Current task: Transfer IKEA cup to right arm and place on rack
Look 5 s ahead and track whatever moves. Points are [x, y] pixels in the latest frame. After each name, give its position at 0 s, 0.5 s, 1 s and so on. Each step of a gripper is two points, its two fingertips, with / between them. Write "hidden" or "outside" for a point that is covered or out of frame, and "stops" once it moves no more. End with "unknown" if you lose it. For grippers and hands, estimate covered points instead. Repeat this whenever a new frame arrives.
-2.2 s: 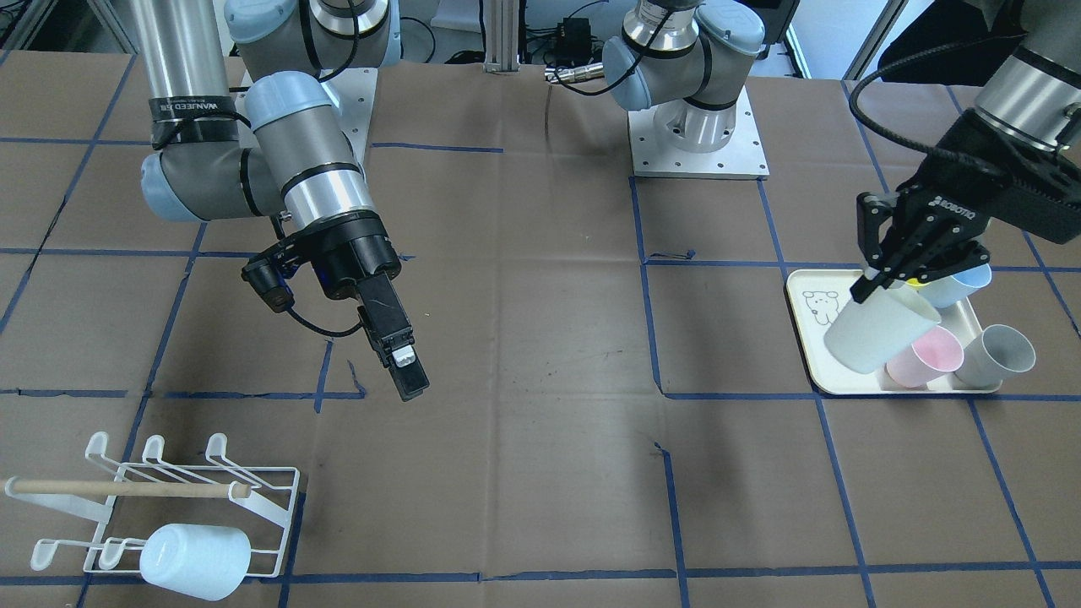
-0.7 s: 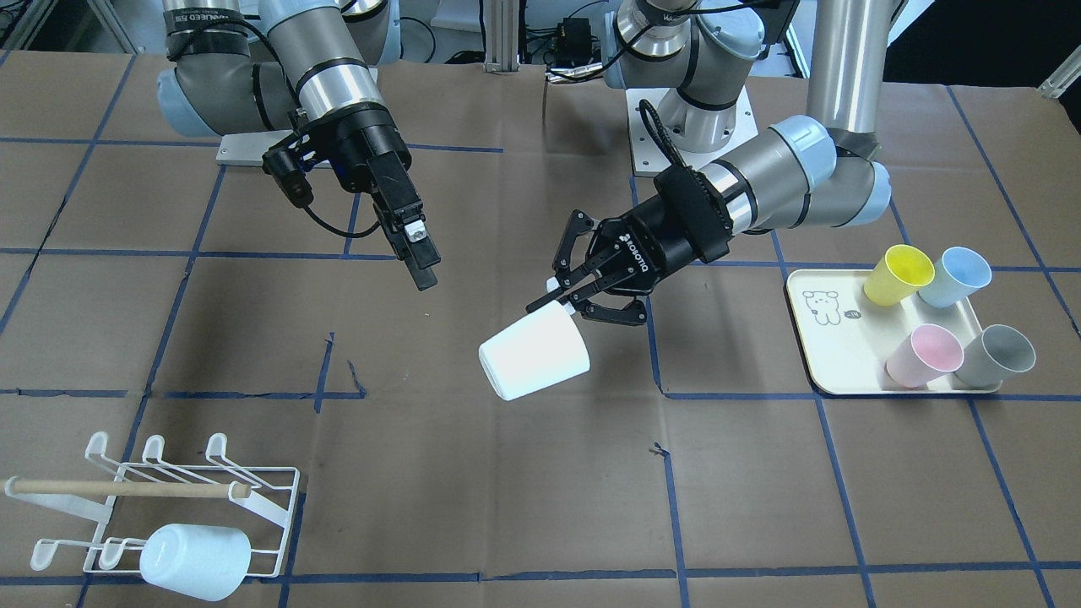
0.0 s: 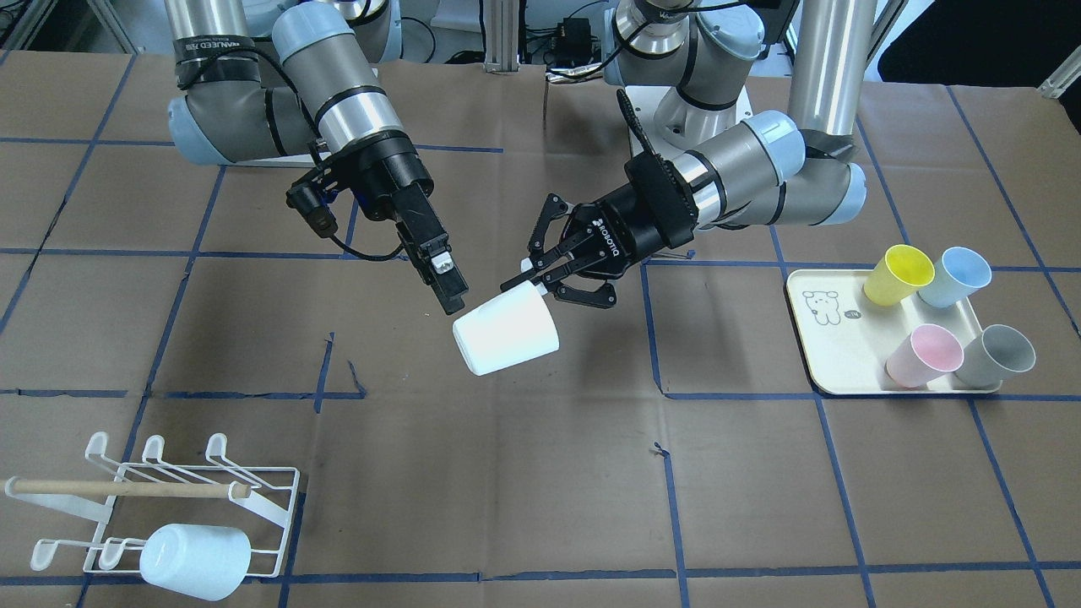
white plastic cup: [505, 329] [505, 329] [505, 329] [505, 329] [505, 329] [505, 328] [495, 333] [465, 350] [356, 394] [211, 437] [76, 480]
robot's left gripper: [503, 295]/[502, 292] [502, 295]/[500, 292] [501, 295]/[500, 292] [501, 295]/[500, 292] [501, 294]/[500, 292] [509, 305]/[496, 283] [561, 334]/[517, 258] [669, 346]/[617, 277] [752, 383]/[695, 344] [755, 354]/[691, 351] [769, 255]/[694, 263]
robot's right gripper: [457, 296]/[457, 309] [481, 318]/[480, 326] [490, 335]/[488, 341] [491, 342]/[489, 347] [494, 347]/[492, 350] [496, 349]/[494, 352] [496, 348]/[493, 352] [465, 365]/[462, 370] [337, 414]/[328, 422] [191, 454]/[153, 465] [50, 507]/outside

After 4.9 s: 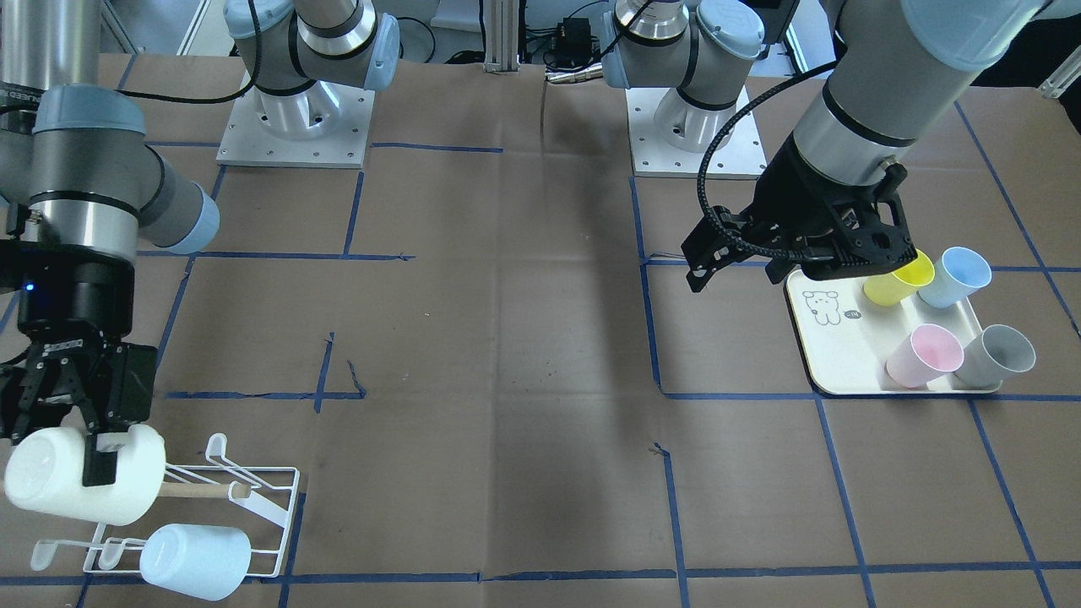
white plastic cup: [84, 473] [28, 523] [6, 548] [17, 549] [28, 550] [43, 553] [59, 556] [75, 559] stops
robot's left gripper: [768, 264]/[696, 272] [758, 235]/[679, 241] [764, 236]/[685, 239] [768, 240]/[690, 242] stops
robot's right gripper: [69, 499]/[5, 504] outside outside outside [27, 570]/outside [42, 569]/outside [36, 564]/outside [8, 541]/outside [34, 486]/outside [128, 404]/[37, 397] [218, 305]/[135, 300]

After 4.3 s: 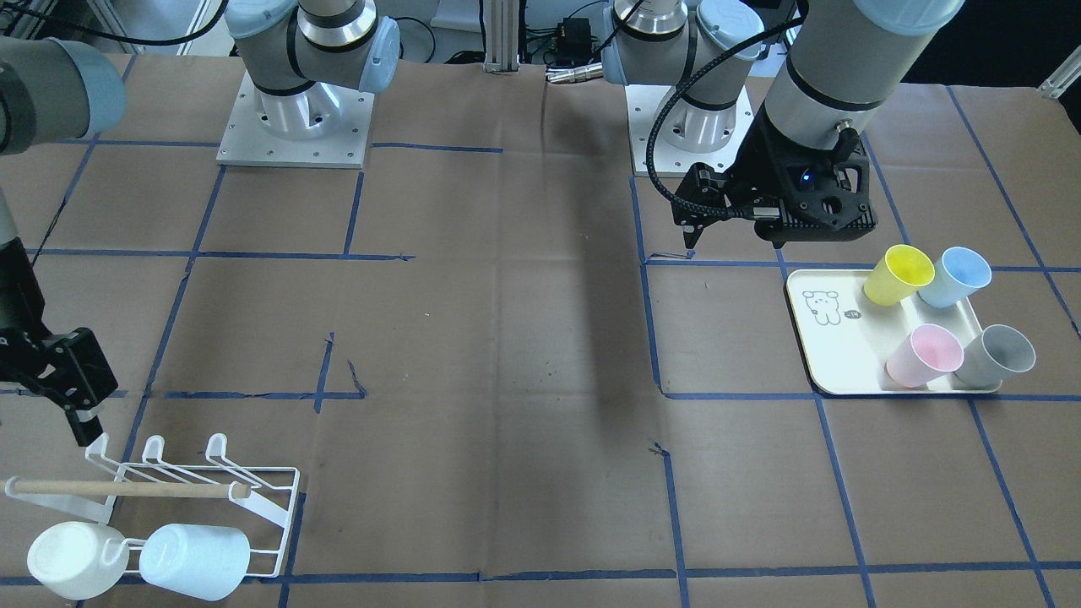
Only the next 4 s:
robot's right gripper: [90, 439]/outside [191, 328]/[106, 323] [257, 268]/[170, 264] [283, 222]/[192, 220] [293, 209]/[204, 206] stops

